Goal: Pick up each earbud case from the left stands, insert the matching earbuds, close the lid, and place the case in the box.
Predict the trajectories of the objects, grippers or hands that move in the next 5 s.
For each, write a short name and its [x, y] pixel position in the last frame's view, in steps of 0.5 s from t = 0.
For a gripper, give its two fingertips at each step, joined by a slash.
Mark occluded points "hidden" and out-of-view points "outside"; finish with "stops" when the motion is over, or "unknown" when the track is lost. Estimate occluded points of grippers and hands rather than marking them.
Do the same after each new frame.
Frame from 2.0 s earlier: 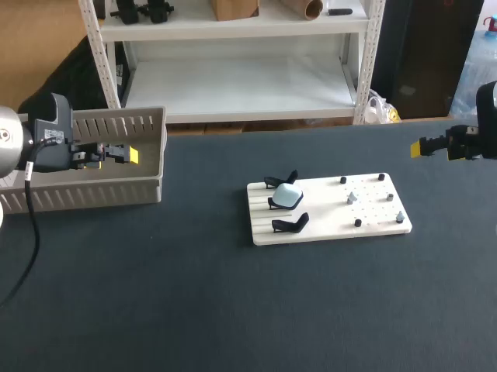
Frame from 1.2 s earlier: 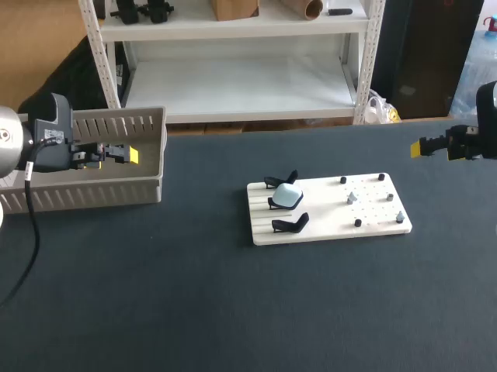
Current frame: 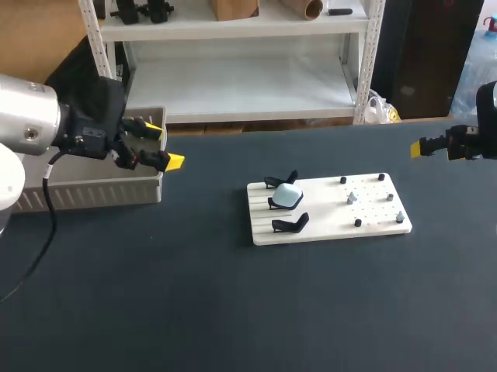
light blue earbud case: [287, 195] [287, 195] [287, 195] [287, 195] [287, 195] [287, 195] [287, 195] [288, 194] [287, 192] [282, 168] [277, 157]
robot's left gripper: [159, 129]/[178, 154] [198, 136]/[202, 170] [236, 153]/[236, 185] [256, 176]/[254, 199] [269, 177]/[269, 199] [275, 181]/[275, 196] [282, 183]/[282, 197] [284, 182]/[286, 196] [285, 185]/[286, 193] [280, 163]/[280, 172] [273, 140]/[273, 150]

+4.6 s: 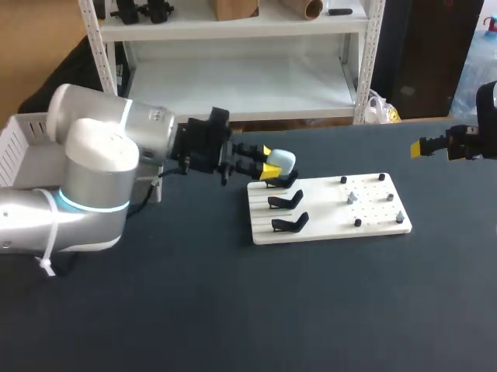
light blue earbud case: [280, 162] [276, 156] [272, 150] [280, 151] [282, 154] [285, 157] stops
robot's left gripper: [279, 155]/[279, 164] [272, 140]/[272, 150] [271, 141]/[272, 151] [285, 147]/[286, 157] [289, 149]/[290, 159] stops
robot's right gripper: [417, 146]/[451, 149] [417, 146]/[451, 149] [417, 146]/[451, 149] [399, 152]/[431, 147] [369, 170]/[400, 156] [328, 178]/[361, 161] [306, 173]/[341, 157] [291, 166]/[327, 151] [291, 163]/[328, 150] [291, 160]/[329, 148] [293, 154]/[331, 142]

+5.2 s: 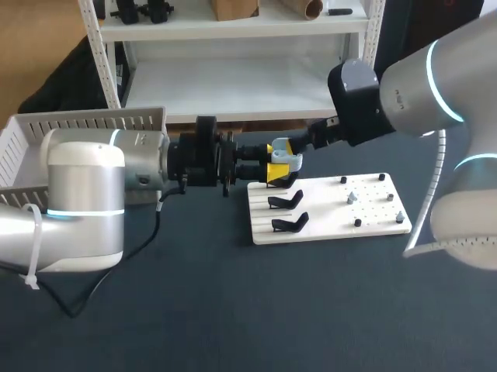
robot's right gripper: [291, 143]/[329, 132] [339, 154]/[378, 137] [389, 194]/[433, 174] [396, 218]/[423, 203] [395, 219]/[415, 209] [397, 215]/[413, 208] [399, 216]/[413, 210] [400, 214]/[414, 209] [401, 216]/[413, 211] [403, 215]/[411, 212] [403, 211]/[411, 207]

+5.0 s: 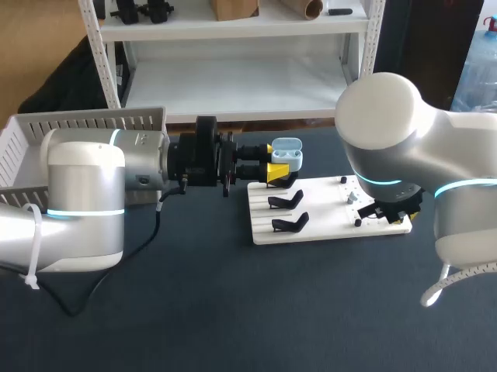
light blue earbud: [401, 214] hidden hidden [346, 154] [334, 148] [318, 143] [308, 141] [301, 138] [296, 136] [292, 140] [291, 144]
robot's right gripper: [403, 212]/[411, 208] [399, 187]/[407, 183] [368, 166]/[377, 160] [344, 156]/[353, 151] [334, 151]/[344, 147] [313, 143]/[324, 142] [309, 139]/[319, 138] [303, 134]/[313, 136] [297, 133]/[307, 135] [291, 134]/[300, 136] [290, 137]/[299, 139]

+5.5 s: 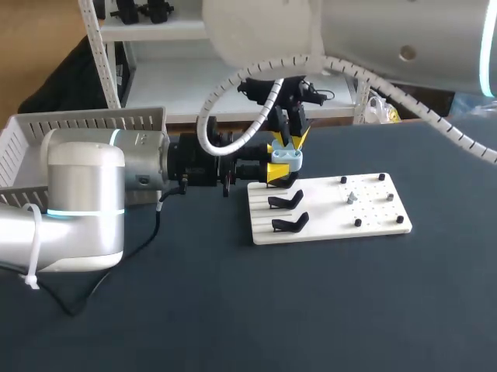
robot's right gripper: [291, 140]/[300, 142] [290, 141]/[299, 143] [291, 143]/[300, 144] [292, 144]/[301, 146] [288, 144]/[301, 147] [298, 122]/[318, 126] [354, 122]/[381, 128] [346, 159]/[370, 165] [352, 185]/[376, 195] [349, 187]/[367, 197] [347, 189]/[363, 198]

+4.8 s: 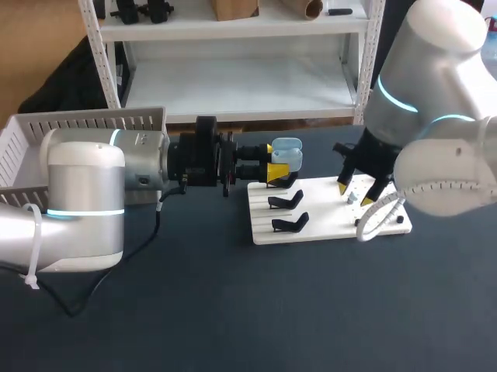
light blue earbud: [352, 197] [352, 197] [352, 197] [352, 197] [352, 197] [352, 197] [352, 197] [360, 187] [364, 165] [344, 142] [314, 139]
robot's right gripper: [348, 188]/[365, 197] [348, 188]/[363, 196] [346, 189]/[362, 197] [348, 190]/[362, 197] [349, 193]/[361, 198] [350, 192]/[361, 197] [352, 192]/[359, 196] [358, 182]/[365, 186] [370, 161]/[378, 165] [335, 132]/[345, 135] [310, 136]/[320, 138]

